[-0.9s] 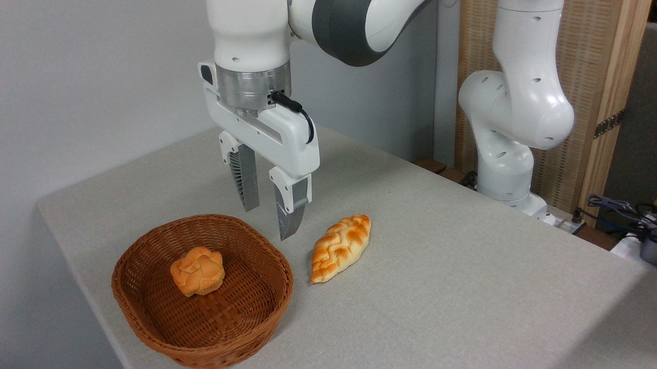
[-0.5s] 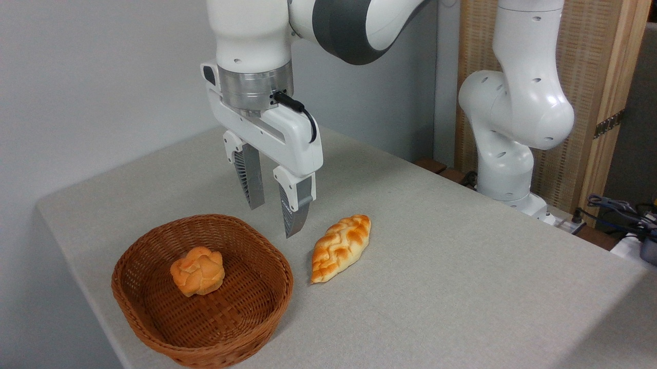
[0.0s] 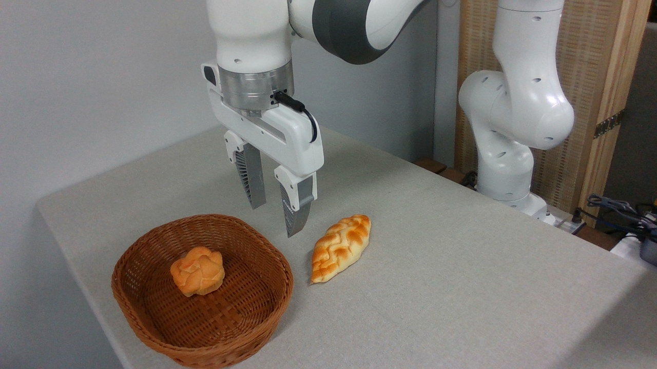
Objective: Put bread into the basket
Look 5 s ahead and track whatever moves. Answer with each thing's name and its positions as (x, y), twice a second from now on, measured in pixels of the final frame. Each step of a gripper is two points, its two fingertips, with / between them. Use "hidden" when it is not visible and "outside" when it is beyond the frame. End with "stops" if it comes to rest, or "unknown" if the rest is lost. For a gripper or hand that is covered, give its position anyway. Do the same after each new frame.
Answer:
long braided bread: (341, 247) (341, 247) (341, 247) (341, 247) (336, 242) (332, 238) (327, 230) (291, 227) (232, 228) (215, 252) (207, 282)
robot gripper: (258, 206)/(292, 236) (272, 202)/(306, 231) (303, 213)/(339, 239) (333, 232)/(364, 253) (331, 234)/(354, 250) (328, 237)/(344, 247) (321, 227)/(335, 237) (285, 222)/(297, 235) (229, 221)/(239, 236) (221, 220)/(239, 242) (225, 219)/(253, 248)

